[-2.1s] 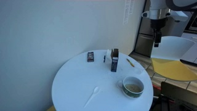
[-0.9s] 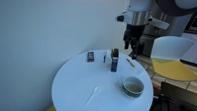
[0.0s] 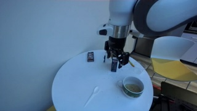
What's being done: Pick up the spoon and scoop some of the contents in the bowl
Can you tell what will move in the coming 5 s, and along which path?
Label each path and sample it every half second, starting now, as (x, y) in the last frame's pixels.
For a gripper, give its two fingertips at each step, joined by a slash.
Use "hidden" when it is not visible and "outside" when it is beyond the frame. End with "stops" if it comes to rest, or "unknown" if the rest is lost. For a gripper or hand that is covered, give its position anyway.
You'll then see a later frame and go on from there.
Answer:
gripper: (108, 58)/(119, 67) (88, 83)/(99, 93) (81, 92)/(93, 101) (78, 97)/(90, 107) (77, 97)/(89, 106) (79, 100)/(91, 110) (79, 99)/(90, 108) (81, 97)/(92, 106) (83, 98)/(93, 106) (86, 99)/(90, 103) (87, 100)/(89, 101)

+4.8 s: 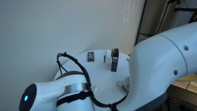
white plastic spoon: (92, 96) hidden (86, 88) (91, 88) (100, 88) (104, 86) (108, 80) (116, 78) (121, 83) (125, 85) (128, 87)
gripper: (88, 100)/(89, 101) (84, 98)/(86, 99) (78, 93)/(79, 95) (87, 88)/(88, 90) (93, 89)/(94, 91) (97, 88)/(98, 90) (99, 79)/(100, 81) (112, 74)/(113, 76) (117, 80)/(118, 82) (122, 83)/(123, 85) (125, 85)/(126, 87)

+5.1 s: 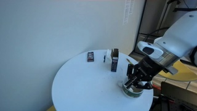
white plastic spoon: (129, 88) (127, 83) (126, 82) (126, 84) (126, 85) (126, 87) (127, 89) (127, 89) (130, 89) (132, 89) (135, 88)
green and white bowl with handle: (132, 87) (132, 87) (132, 87) (132, 87) (132, 88) (132, 88) (131, 89) (131, 89) (133, 89) (135, 89) (137, 88)
gripper: (126, 85)/(127, 87) (125, 80)/(126, 82) (124, 78)/(125, 80) (124, 81)/(125, 83) (124, 83)/(125, 84) (124, 85)/(125, 87) (124, 88)/(125, 89) (124, 88)/(126, 89) (127, 88)/(128, 90) (130, 88)/(131, 90) (132, 87)/(133, 89)

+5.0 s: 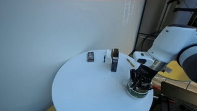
white plastic spoon: (135, 88) (139, 88) (139, 87) (140, 85) (140, 81) (140, 77) (140, 75) (139, 71) (135, 66) (126, 65) (119, 69)
green and white bowl with handle: (137, 88) (141, 87) (142, 87) stops
gripper: (132, 87)/(133, 89) (137, 87)/(138, 89) (138, 87)/(139, 88) (137, 85)/(139, 86) (137, 81)/(138, 82) (137, 76)/(139, 78) (136, 74)/(138, 75) (135, 71)/(136, 73) (132, 65)/(133, 67) (122, 64)/(124, 65) (114, 69)/(115, 70)

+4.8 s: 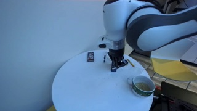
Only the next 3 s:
white plastic spoon: (120, 67) (117, 72) (114, 76) (112, 80) (111, 81) stops
gripper: (116, 67)/(118, 68) (112, 73)/(113, 74) (110, 77)/(111, 78) (109, 80)/(110, 81) (109, 81)/(109, 82) (106, 78)/(110, 83) (106, 70)/(112, 80)

